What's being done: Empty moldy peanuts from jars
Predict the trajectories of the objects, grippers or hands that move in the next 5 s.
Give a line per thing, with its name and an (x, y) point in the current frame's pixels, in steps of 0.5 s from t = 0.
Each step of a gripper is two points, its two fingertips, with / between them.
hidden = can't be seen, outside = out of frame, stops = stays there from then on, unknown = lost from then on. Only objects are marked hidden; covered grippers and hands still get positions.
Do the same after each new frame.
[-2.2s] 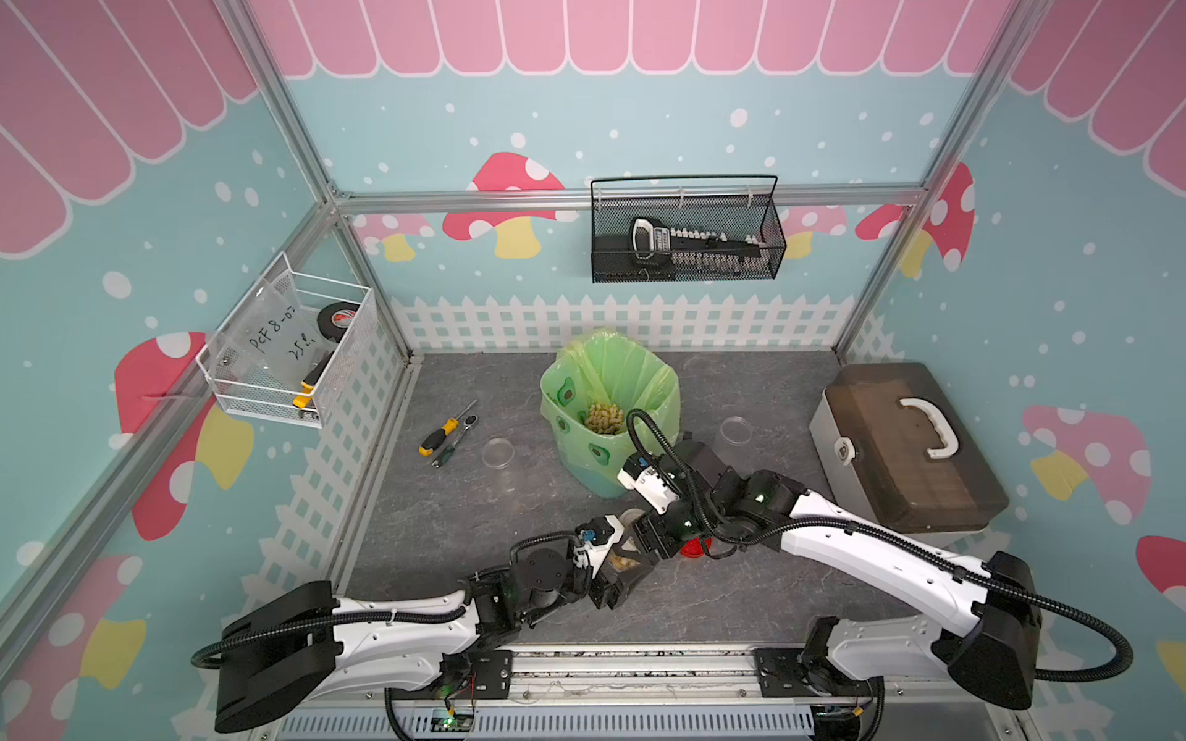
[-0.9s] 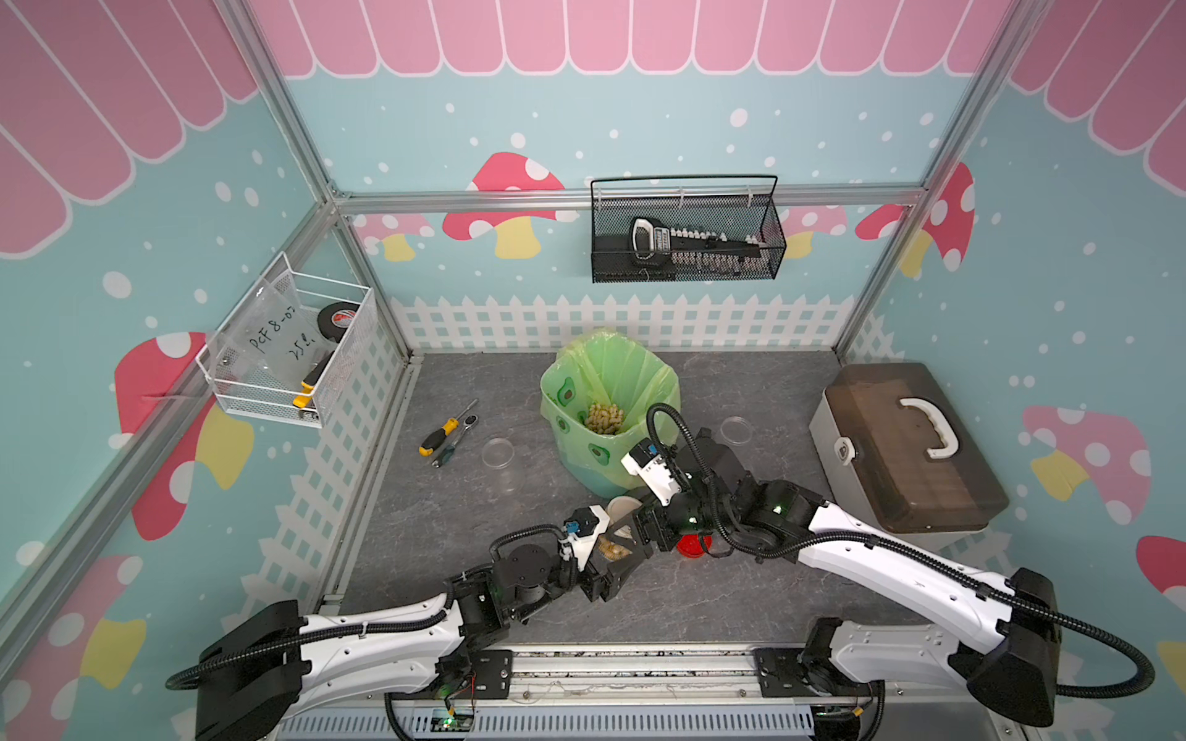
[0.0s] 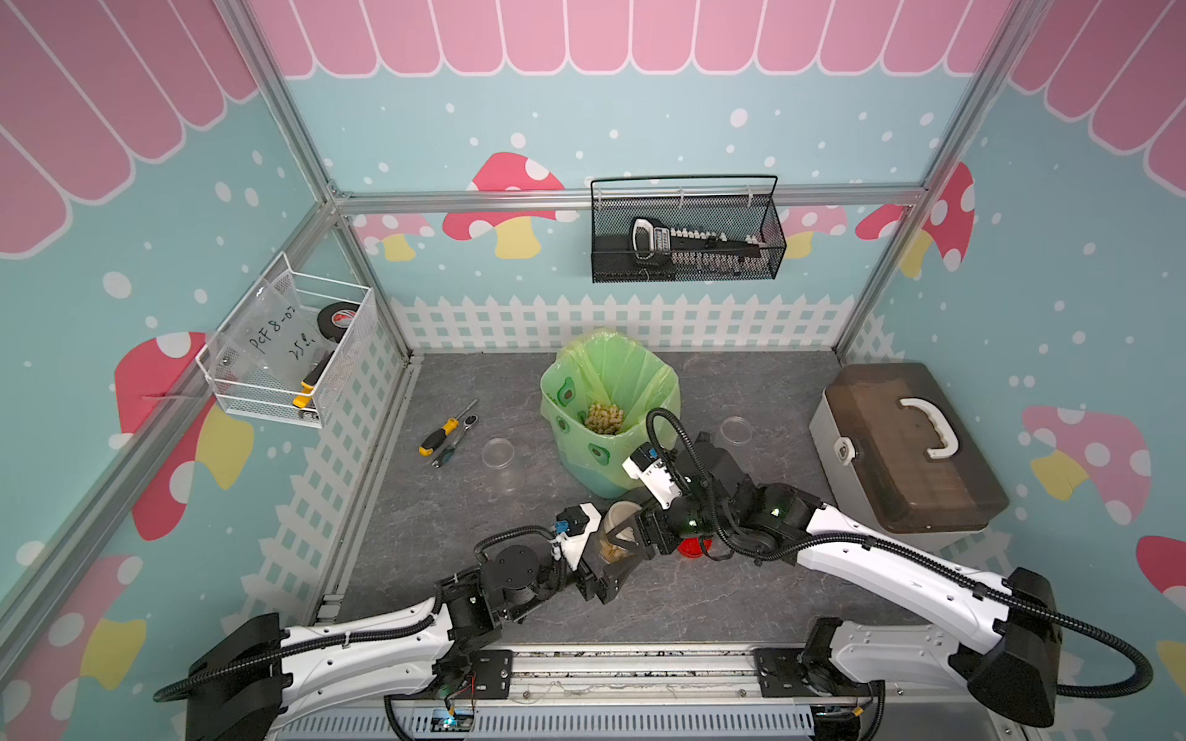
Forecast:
clear jar of peanuts: (617, 539) (619, 541) (619, 541) (618, 538) (615, 531) (613, 525) (611, 522) (610, 522) (611, 522) (608, 515) (604, 513)
beige jar lid: (625, 517) (626, 519) (626, 519) (625, 516) (622, 510) (621, 503) (620, 500) (617, 499) (619, 502) (615, 494) (612, 490)
robot's left gripper: (609, 514)/(641, 556) (616, 521)/(643, 557) (616, 521)/(647, 564) (619, 523)/(644, 558) (613, 515)/(639, 548) (613, 507)/(640, 540) (611, 505)/(639, 536) (609, 504)/(636, 536) (617, 507)/(639, 543) (610, 499)/(635, 531) (603, 496)/(631, 526)
robot's right gripper: (610, 536)/(633, 516) (610, 538)/(634, 517) (611, 538)/(635, 517) (610, 537)/(634, 517) (609, 522)/(637, 495) (603, 513)/(633, 490) (599, 513)/(629, 490) (599, 513)/(623, 492) (606, 525)/(611, 491) (597, 514)/(615, 479) (593, 505)/(630, 475)

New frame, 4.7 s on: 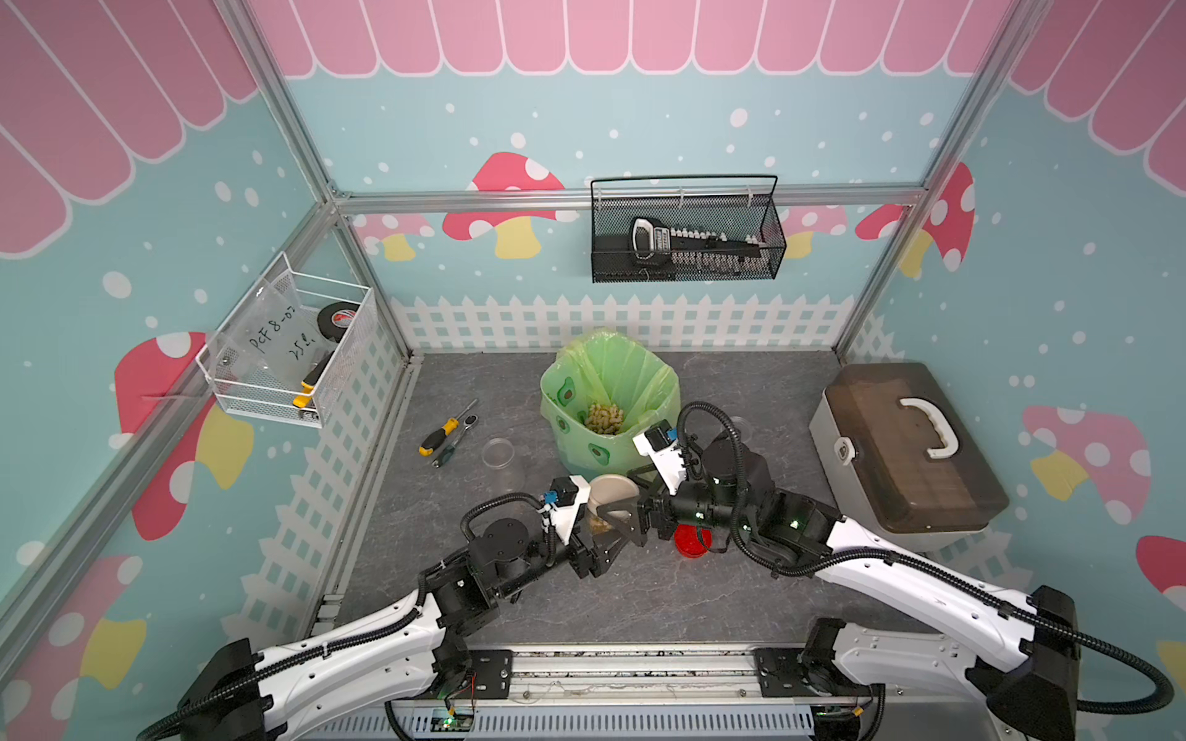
robot's right gripper: (598, 510)/(627, 479) (591, 504)/(630, 475) (620, 498)/(658, 468) (608, 513)/(640, 480) (587, 500)/(619, 471) (594, 500)/(625, 471) (619, 496)/(649, 468) (599, 501)/(629, 471) (587, 502)/(617, 472) stops

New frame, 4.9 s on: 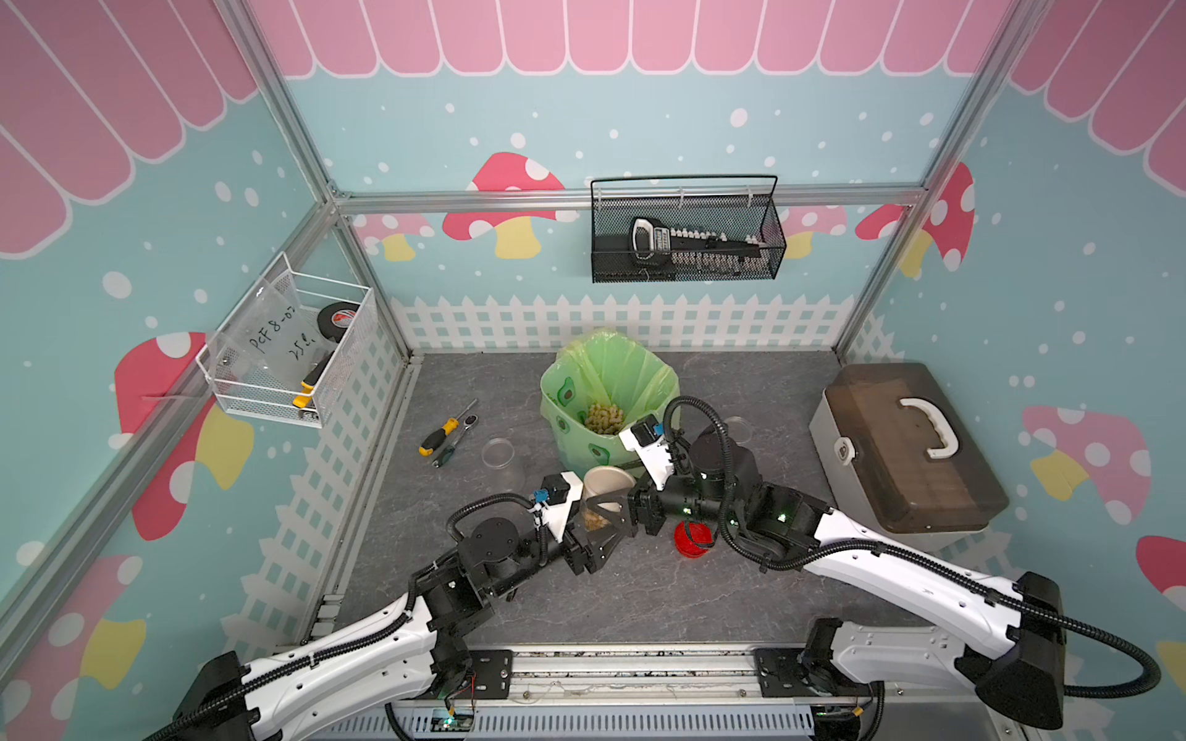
beige jar lid: (608, 484) (610, 484) (613, 477) (617, 471) (621, 465) (645, 466) (668, 468) (698, 474) (742, 497) (752, 506) (749, 508)
robot's left gripper: (601, 490)/(628, 521) (603, 490)/(630, 523) (612, 497)/(634, 535) (612, 496)/(635, 533) (605, 491)/(630, 525) (597, 484)/(627, 512) (589, 484)/(621, 509) (584, 483)/(616, 508) stops
robot's right gripper: (589, 502)/(612, 476) (591, 503)/(613, 476) (604, 514)/(611, 483) (607, 503)/(610, 471) (606, 484)/(618, 455) (626, 479)/(645, 453) (640, 477)/(666, 455) (678, 485)/(713, 470) (730, 504)/(768, 503) (737, 506)/(774, 510) (734, 506)/(769, 513)

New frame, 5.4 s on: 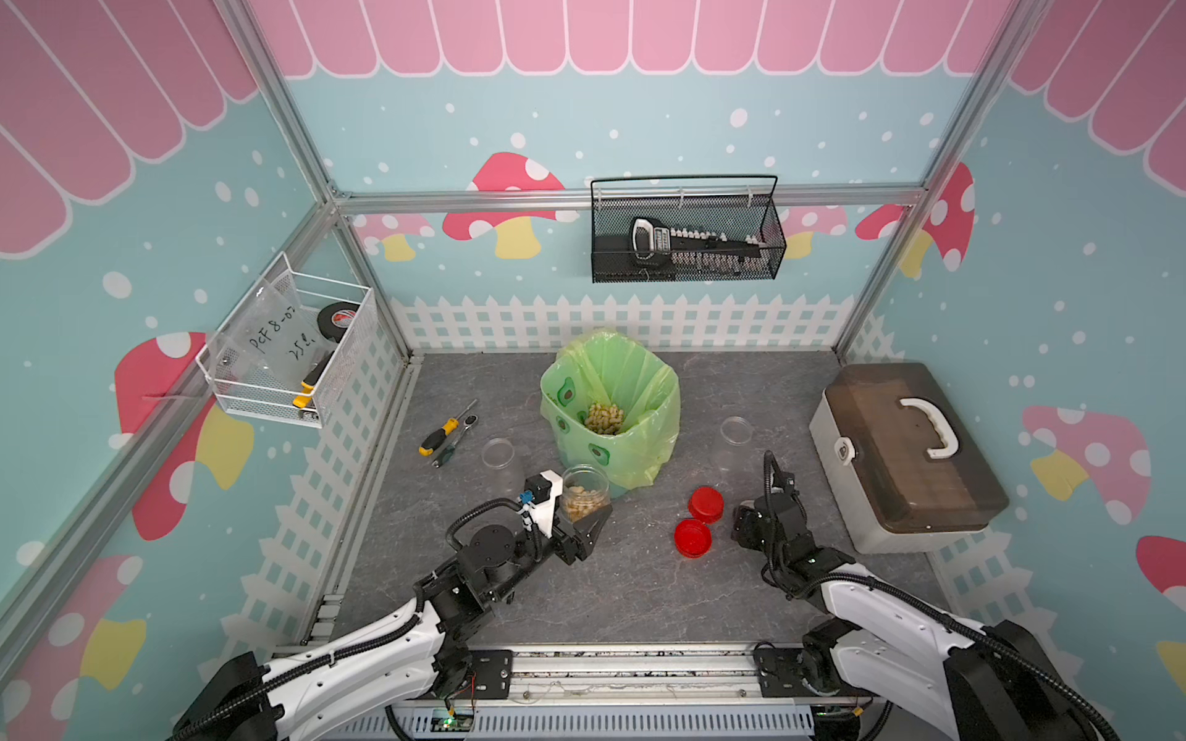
clear jar of peanuts: (582, 498) (582, 498) (582, 498) (583, 498) (584, 488) (588, 453) (598, 419) (601, 407) (604, 394) (601, 384) (597, 380)
robot's left gripper: (576, 484)/(608, 507) (576, 484)/(608, 506) (576, 484)/(608, 506) (576, 484)/(608, 506) (577, 481)/(609, 504) (574, 449)/(610, 474) (570, 392)/(611, 419) (562, 370)/(593, 402) (569, 353)/(586, 389) (577, 337)/(583, 373) (582, 329)/(581, 365)
robot's right gripper: (736, 511)/(771, 520) (733, 509)/(771, 519) (728, 511)/(770, 520) (710, 482)/(749, 482) (679, 462)/(718, 452) (687, 455)/(728, 444) (692, 453)/(733, 443) stops

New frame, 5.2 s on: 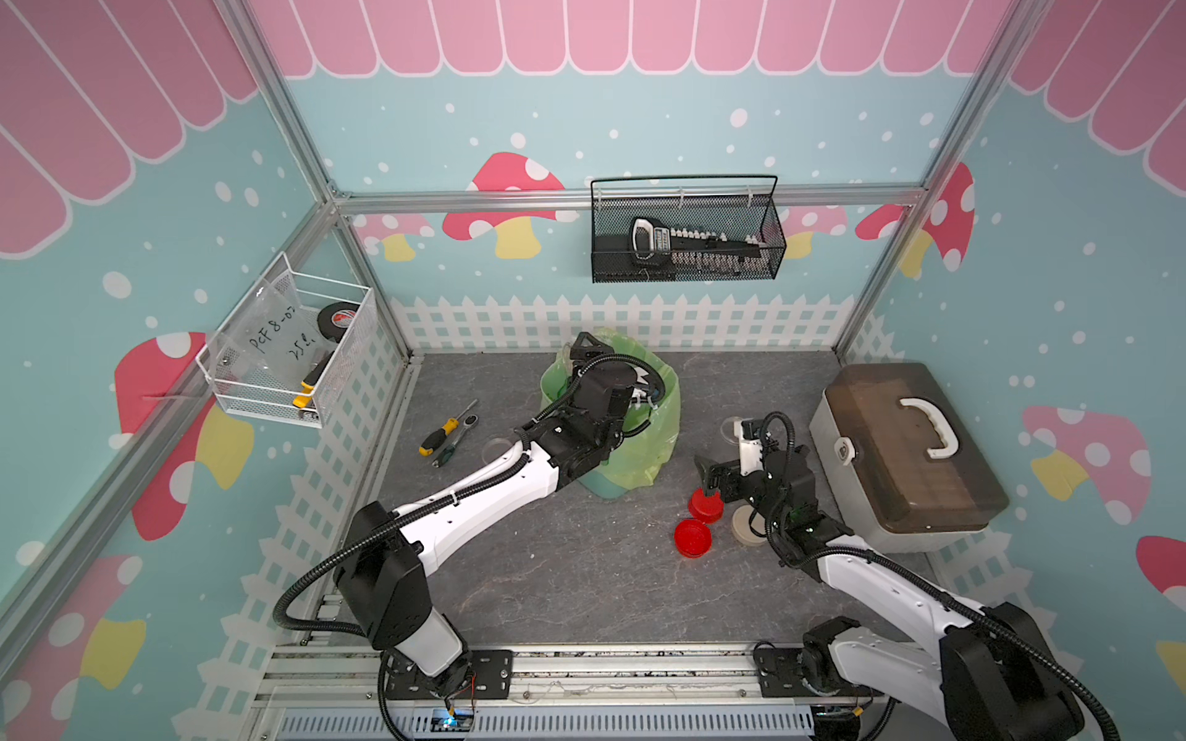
clear jar of peanuts: (595, 378) (590, 380) (586, 382) (590, 373) (594, 371) (592, 376) (595, 376) (591, 363) (576, 332) (582, 346) (588, 361)
robot's left gripper: (584, 335)/(579, 371) (580, 336)/(569, 372) (581, 345)/(568, 381) (589, 324)/(577, 360) (594, 333)/(581, 369) (588, 339)/(573, 374) (594, 333)/(579, 367) (569, 326)/(572, 365) (545, 313)/(582, 351) (539, 335)/(575, 356) (567, 345)/(591, 385)

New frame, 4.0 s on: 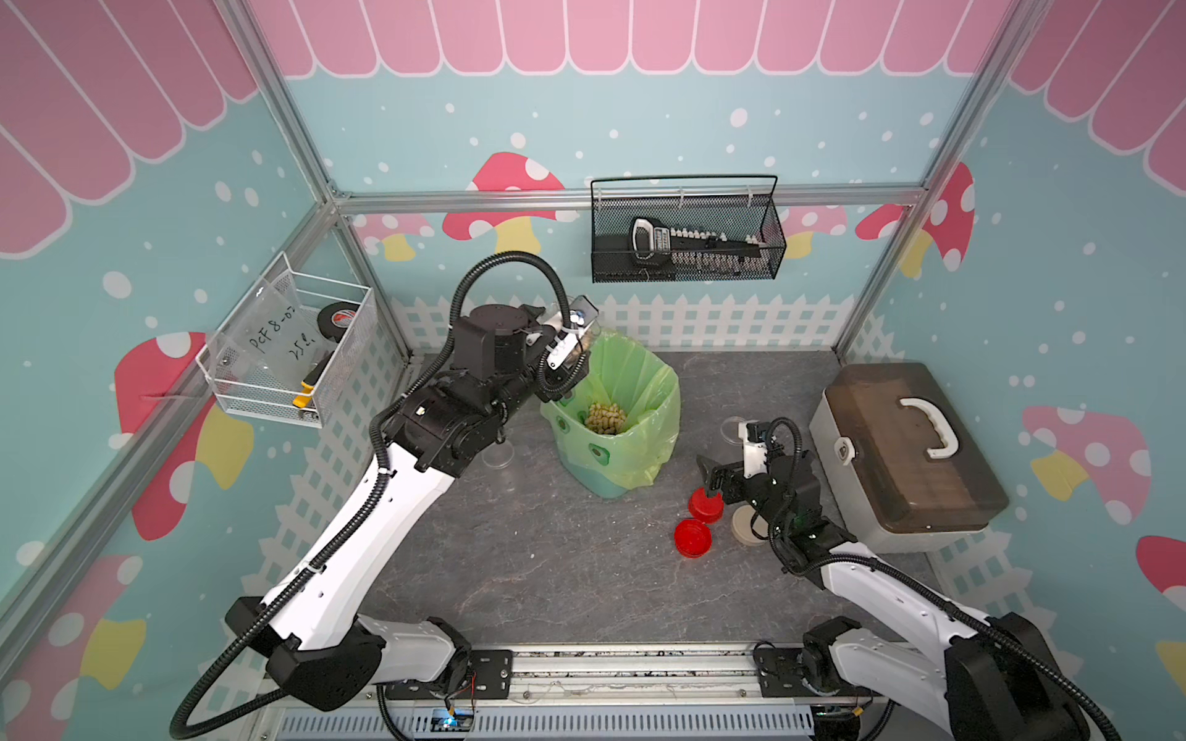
clear jar of peanuts: (576, 332) (582, 346) (588, 361) (600, 369) (602, 359) (588, 369) (592, 382) (590, 381) (589, 380) (595, 379) (605, 377)
robot's left gripper: (545, 312)/(582, 351) (539, 335)/(575, 356) (567, 345)/(591, 385) (604, 335)/(590, 368) (607, 325)/(591, 357) (588, 334)/(572, 367) (600, 354)/(581, 386) (597, 350)/(579, 383) (594, 349)/(576, 382) (597, 332)/(582, 366) (601, 338)/(589, 373)

